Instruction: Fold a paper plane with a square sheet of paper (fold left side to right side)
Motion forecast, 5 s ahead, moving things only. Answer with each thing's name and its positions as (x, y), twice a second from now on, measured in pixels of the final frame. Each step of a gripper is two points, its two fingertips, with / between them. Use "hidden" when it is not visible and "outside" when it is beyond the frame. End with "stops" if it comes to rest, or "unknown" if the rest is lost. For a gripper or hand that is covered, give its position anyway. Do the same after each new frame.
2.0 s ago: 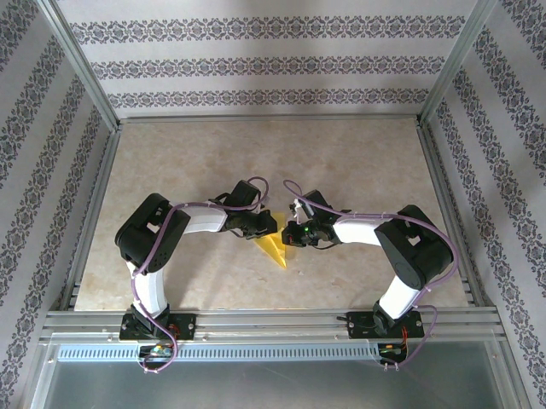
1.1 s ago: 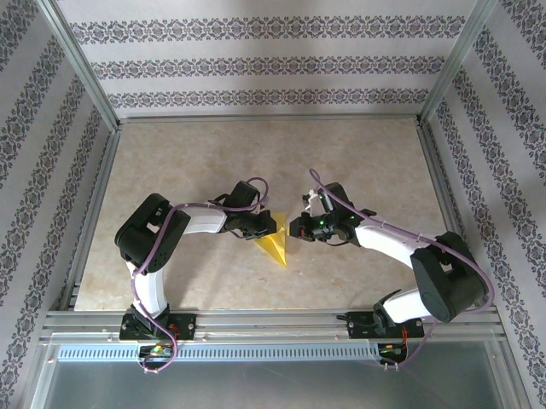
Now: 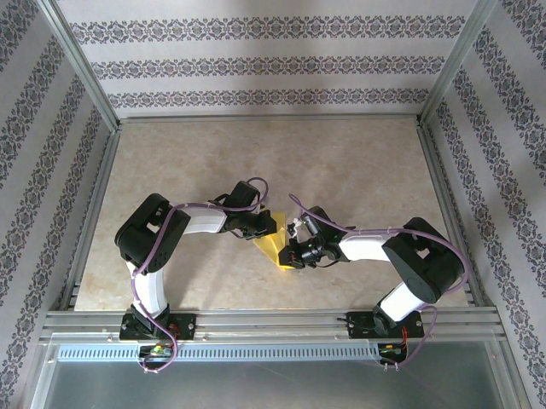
robot's right gripper: (277, 264)/(278, 264) (277, 265)/(278, 266) (278, 266)/(278, 266) (278, 267)/(278, 267) (280, 274)/(281, 274) (282, 259)/(282, 259) (280, 253)/(281, 253) stops

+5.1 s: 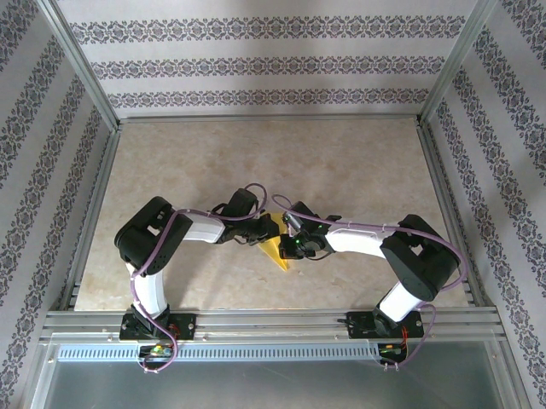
robot's left gripper: (279, 234)/(280, 234) (273, 224)/(273, 224) (261, 206)/(261, 205) (251, 204)/(252, 204) (276, 223)/(276, 223) stops
robot's right gripper: (284, 254)/(284, 254) (284, 252)/(284, 252) (284, 252)/(284, 252) (288, 251)/(288, 251) (289, 251)/(289, 251) (289, 251)/(290, 251) (289, 245)/(289, 245) (277, 238)/(277, 238) (277, 240)/(277, 240) (282, 247)/(283, 247) (288, 254)/(288, 255)

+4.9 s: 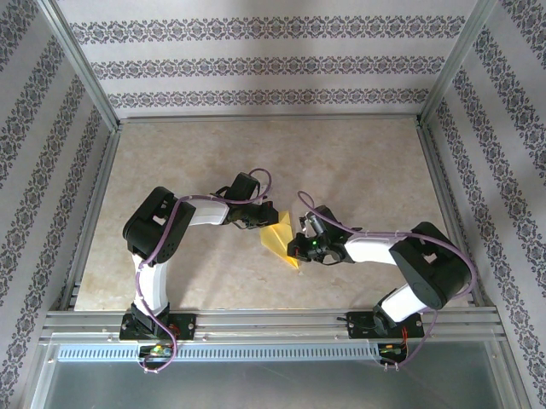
yellow folded paper: (280, 237) (280, 237) (280, 237) (277, 233) (277, 233) (277, 233) (281, 204) (267, 184) (266, 182) stops
robot's left gripper: (278, 221)/(278, 221) (278, 221)/(278, 221) (278, 221)/(278, 221) (275, 218)/(278, 217) (252, 189)/(257, 187) (238, 211)/(245, 208) (233, 188)/(242, 186) (254, 174)/(257, 173) (262, 176)/(263, 176) (261, 174)/(261, 174) (268, 174)/(268, 174)
robot's right gripper: (287, 254)/(288, 254) (290, 258)/(290, 258) (293, 264)/(294, 264) (303, 264)/(306, 265) (287, 228)/(297, 229) (283, 229)/(284, 229) (286, 202)/(286, 202) (281, 182)/(282, 181) (275, 183)/(275, 183) (290, 179)/(295, 178) (282, 202)/(289, 203)

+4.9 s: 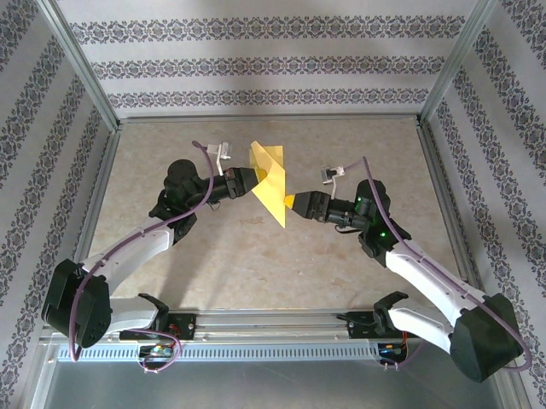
yellow folded paper: (269, 180) (274, 181) (277, 183) (277, 193) (277, 205) (277, 217) (277, 229) (277, 229) (277, 228) stops
robot's left gripper: (266, 173)/(266, 173) (272, 176)/(272, 176) (270, 175)/(272, 175) (218, 176)/(226, 176) (177, 188)/(187, 186) (178, 189)/(189, 187) (190, 192)/(204, 189) (216, 212)/(229, 206) (242, 223)/(254, 216) (256, 216)/(259, 214) (261, 204)/(261, 204)
robot's right gripper: (285, 200)/(293, 202) (279, 194)/(283, 195) (283, 192)/(284, 192) (281, 201)/(281, 201) (282, 213)/(283, 212) (279, 233)/(281, 227) (269, 245)/(280, 230) (291, 219)/(314, 213) (326, 205)/(348, 217) (337, 204)/(355, 218) (316, 213)/(331, 221)

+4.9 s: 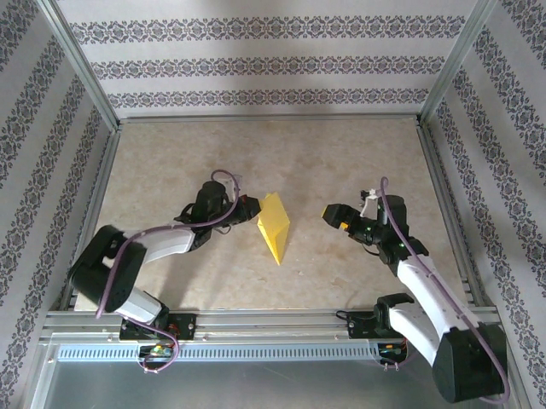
yellow folded paper: (274, 224) (273, 230) (273, 236) (274, 242) (278, 242) (285, 241) (286, 241) (288, 242) (293, 242) (297, 237) (298, 232)
robot's left gripper: (262, 205)/(262, 205) (262, 212)/(262, 212) (263, 214)/(263, 214) (263, 219)/(263, 219) (251, 220)/(258, 222) (274, 249)/(283, 259) (283, 255)/(291, 268) (282, 260)/(284, 264) (283, 263)/(283, 264) (290, 252)/(290, 252) (295, 250)/(295, 250)
robot's right gripper: (323, 212)/(339, 222) (287, 225)/(298, 225) (275, 226)/(282, 225) (275, 220)/(278, 220) (283, 225)/(284, 225) (295, 222)/(295, 222) (296, 224)/(296, 224) (298, 224)/(298, 224) (328, 209)/(338, 215) (329, 222)/(341, 229) (314, 222)/(324, 228)

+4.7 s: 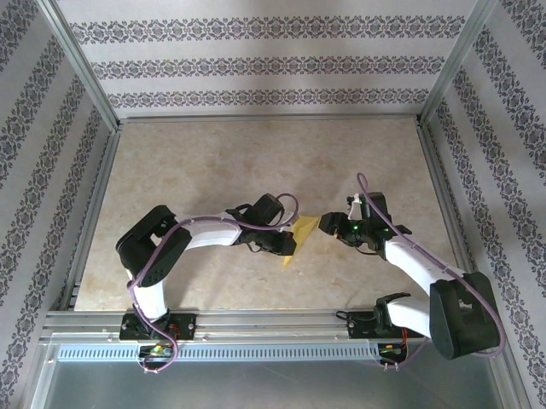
robot's left gripper: (294, 252)/(295, 252) (297, 247)/(297, 247) (298, 241)/(298, 241) (298, 242)/(298, 242) (298, 241)/(298, 241) (294, 241)/(297, 239) (289, 232)/(294, 229) (291, 232)/(293, 231) stops
robot's right gripper: (320, 224)/(331, 231) (310, 223)/(319, 229) (306, 221)/(314, 226) (302, 217)/(310, 222) (299, 216)/(307, 221) stops

